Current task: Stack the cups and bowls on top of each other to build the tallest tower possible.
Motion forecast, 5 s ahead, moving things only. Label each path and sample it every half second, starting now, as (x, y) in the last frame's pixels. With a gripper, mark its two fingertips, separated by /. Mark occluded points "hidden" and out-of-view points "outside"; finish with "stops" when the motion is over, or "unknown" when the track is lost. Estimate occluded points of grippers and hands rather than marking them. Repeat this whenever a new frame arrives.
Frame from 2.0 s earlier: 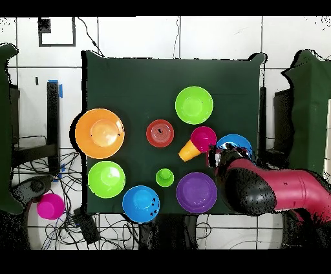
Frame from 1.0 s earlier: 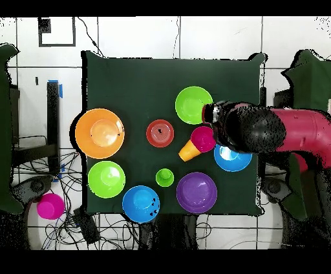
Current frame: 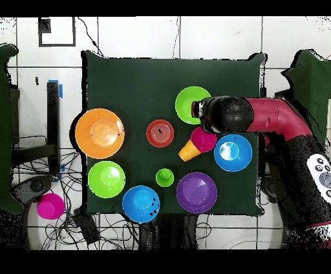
gripper: (199, 107)/(210, 107) (204, 117)/(214, 118) (205, 120)/(215, 121) (206, 117)/(215, 118) (204, 122)/(214, 123) (204, 126)/(214, 127) (206, 130)/(215, 131) (228, 134)/(237, 137) (240, 147)/(250, 149) (232, 158)/(242, 160) (219, 165)/(229, 166)

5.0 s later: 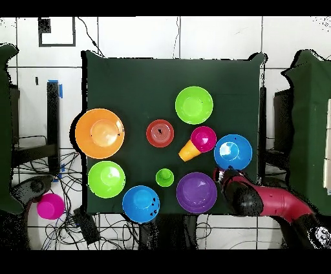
gripper: (219, 165)/(229, 166) (213, 164)/(222, 164) (209, 153)/(218, 153) (208, 148)/(218, 148) (214, 145)/(224, 145) (217, 143)/(227, 143) (215, 141)/(225, 141) (210, 135)/(220, 135) (202, 128)/(212, 128) (199, 127)/(208, 126) (197, 128)/(207, 128)

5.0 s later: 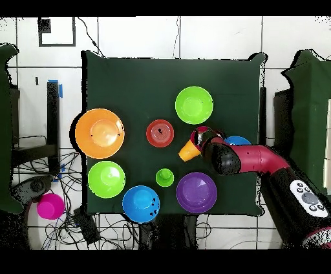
gripper: (199, 129)/(208, 129) (209, 128)/(219, 128) (214, 128)/(225, 128) (210, 136)/(220, 136) (207, 140)/(216, 140) (204, 139)/(213, 139) (205, 136)/(215, 136) (212, 132)/(213, 132) (212, 132)/(213, 132) (212, 132)/(213, 132) (208, 133)/(217, 133)

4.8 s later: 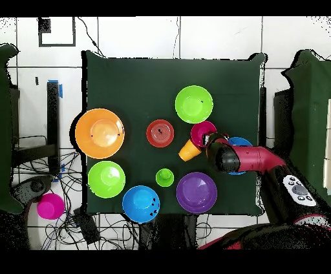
gripper: (212, 132)/(213, 132) (208, 132)/(217, 133) (209, 132)/(218, 133) (216, 137)/(225, 138) (222, 142)/(232, 144) (217, 151)/(227, 153) (212, 166)/(221, 168) (209, 178)/(219, 181) (204, 182)/(213, 186) (192, 183)/(201, 187) (184, 187)/(193, 191)

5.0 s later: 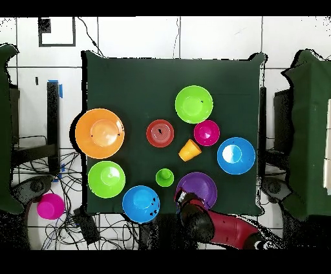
gripper: (183, 188)/(192, 193) (180, 195)/(189, 199) (178, 194)/(187, 198) (177, 193)/(186, 197) (173, 190)/(182, 194) (170, 188)/(179, 191) (172, 181)/(181, 185) (173, 177)/(180, 182) (170, 175)/(177, 182) (163, 181)/(169, 187) (158, 185)/(165, 192)

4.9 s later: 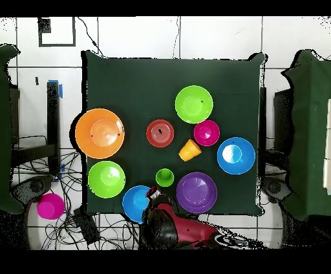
gripper: (158, 185)/(165, 191) (161, 188)/(167, 194) (168, 187)/(174, 194) (167, 190)/(172, 197) (162, 195)/(168, 202) (161, 196)/(167, 203) (162, 196)/(168, 203) (160, 199)/(166, 206) (160, 197)/(166, 204) (161, 196)/(167, 203) (168, 189)/(174, 197)

